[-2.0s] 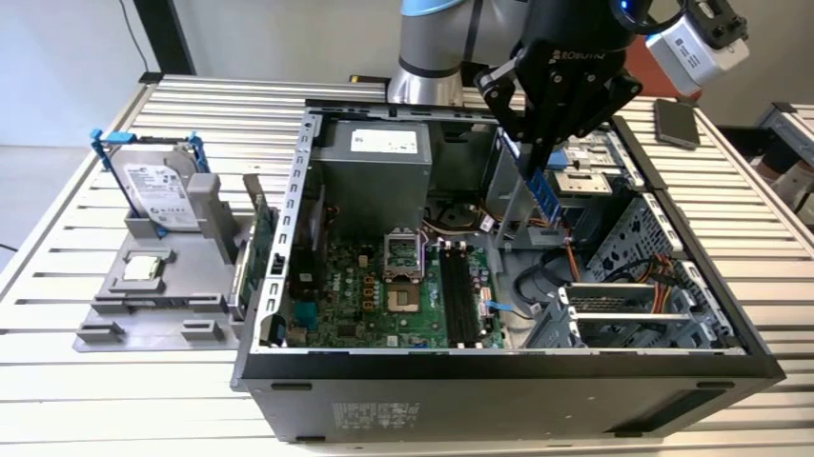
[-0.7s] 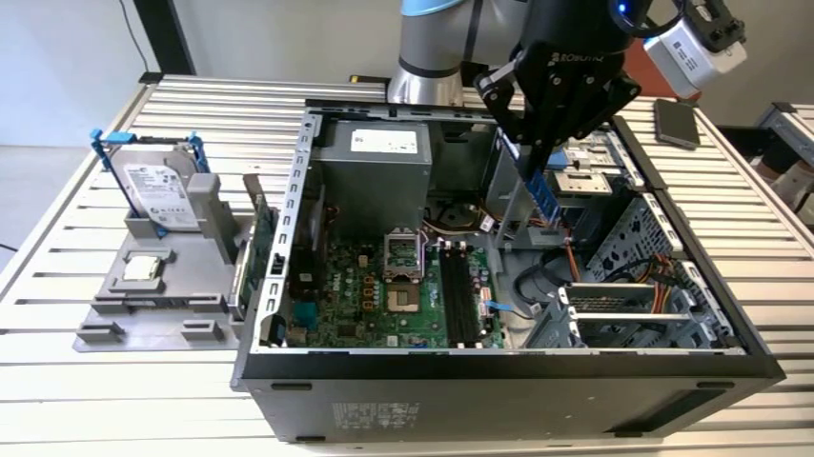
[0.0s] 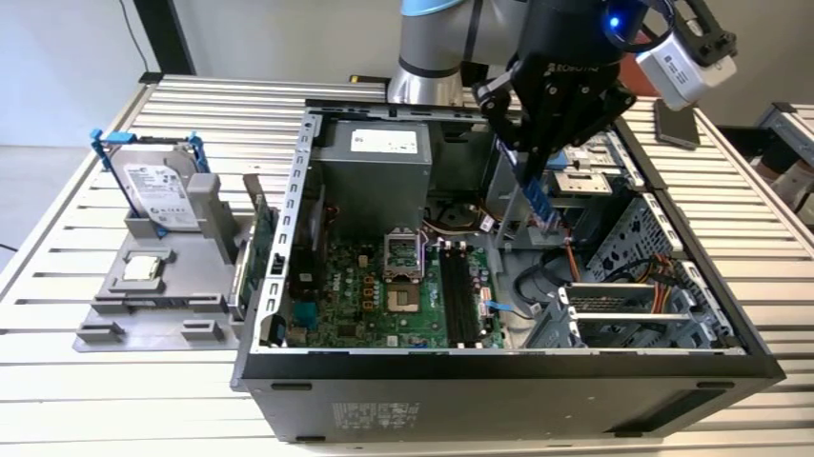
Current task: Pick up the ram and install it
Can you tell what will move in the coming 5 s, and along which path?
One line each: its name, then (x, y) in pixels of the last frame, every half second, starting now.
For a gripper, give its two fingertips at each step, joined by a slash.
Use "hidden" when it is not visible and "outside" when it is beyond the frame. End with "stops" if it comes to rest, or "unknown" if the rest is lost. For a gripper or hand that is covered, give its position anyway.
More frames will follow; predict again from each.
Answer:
blue RAM stick: (527, 185) (525, 190) (523, 195) (522, 199) (520, 204) (518, 208) (517, 210) (517, 211) (516, 214) stops
gripper: (525, 178)/(525, 178) (523, 183)/(523, 183) (520, 188)/(520, 188) (518, 191)/(518, 191) (515, 195)/(515, 195) (513, 199)/(513, 199) (513, 199)/(513, 199) (513, 201)/(513, 201) (512, 204)/(512, 204) stops

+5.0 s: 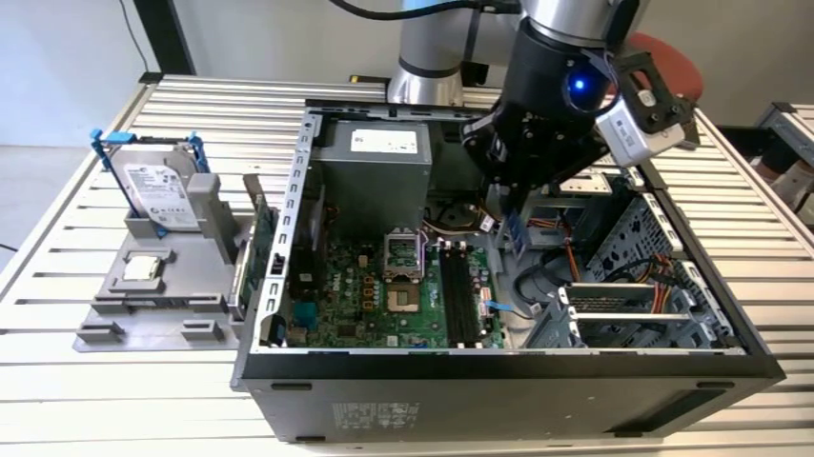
blue RAM stick: (514, 220) (511, 223) (507, 226) (505, 229) (502, 232) (501, 235) (501, 238) (500, 240) (500, 241) (498, 245) (497, 247)
gripper: (509, 208)/(509, 208) (506, 212)/(506, 212) (504, 215)/(504, 215) (502, 218)/(502, 218) (500, 221)/(500, 221) (498, 224)/(498, 224) (496, 227)/(496, 227) (496, 228)/(496, 228) (496, 228)/(496, 228) (494, 232)/(494, 232) (493, 234)/(493, 234)

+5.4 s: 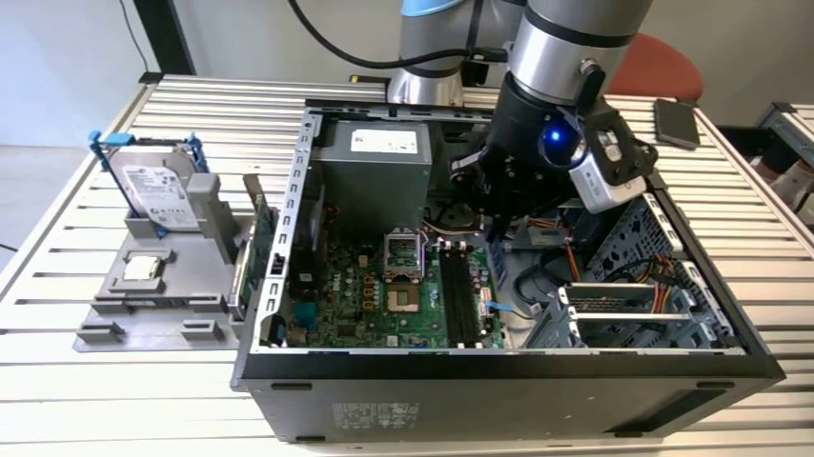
blue RAM stick: (496, 248) (496, 248) (496, 249) (496, 250) (495, 250) (495, 252) (494, 255) (492, 258) (489, 262) stops
gripper: (492, 235)/(492, 235) (492, 236)/(492, 236) (492, 237)/(492, 237) (491, 237)/(491, 237) (491, 237)/(491, 237) (491, 239)/(491, 239) (490, 242)/(490, 242) (488, 246)/(488, 246) stops

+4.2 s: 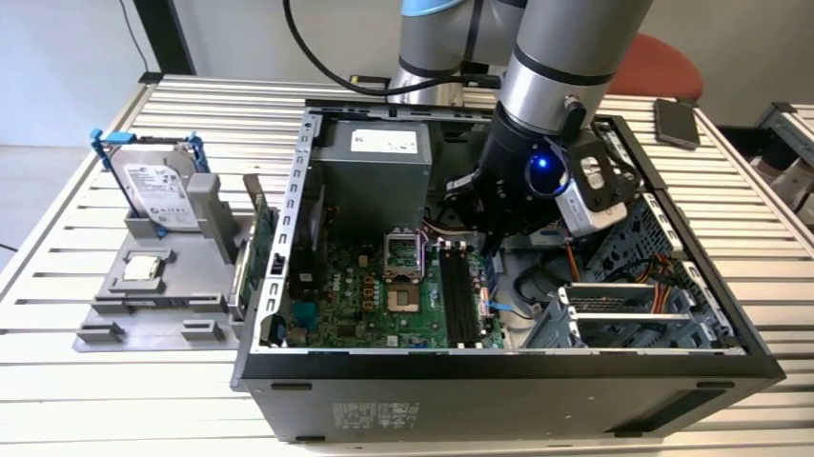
blue RAM stick: (488, 263) (488, 265) (487, 268) (487, 270) (486, 272) (485, 274) (484, 276) (483, 277) (482, 280) stops
gripper: (486, 250)/(486, 250) (486, 250)/(486, 250) (485, 253)/(485, 253) (483, 258)/(483, 258) (484, 260)/(484, 260) (484, 261)/(484, 261) (486, 262)/(486, 262) (484, 265)/(484, 265) (482, 269)/(482, 269) (481, 272)/(481, 272) (480, 277)/(480, 277)

